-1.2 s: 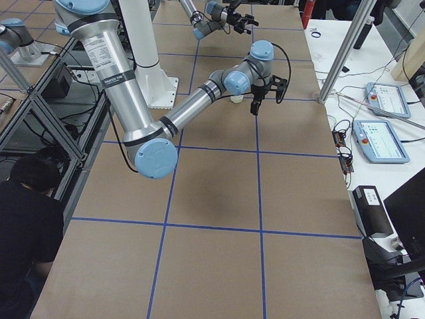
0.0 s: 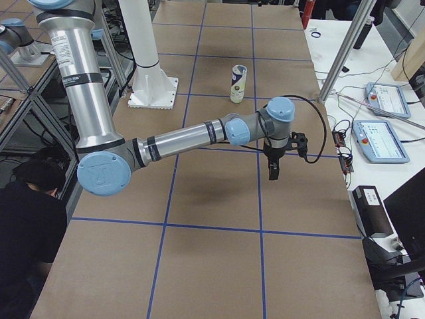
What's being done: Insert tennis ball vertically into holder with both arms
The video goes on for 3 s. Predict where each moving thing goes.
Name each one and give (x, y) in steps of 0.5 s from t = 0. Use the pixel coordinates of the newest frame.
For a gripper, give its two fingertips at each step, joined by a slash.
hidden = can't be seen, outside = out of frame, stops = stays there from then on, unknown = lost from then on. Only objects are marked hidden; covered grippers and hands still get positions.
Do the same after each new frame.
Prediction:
robot's left gripper: (258, 1)/(258, 7) (245, 0)/(245, 6) (240, 2)/(242, 6) outside/(243, 4) outside/(241, 3) outside/(239, 3) outside/(237, 3)
robot's right gripper: (270, 160)/(272, 179) (265, 182)/(269, 203) (261, 187)/(265, 209) stops

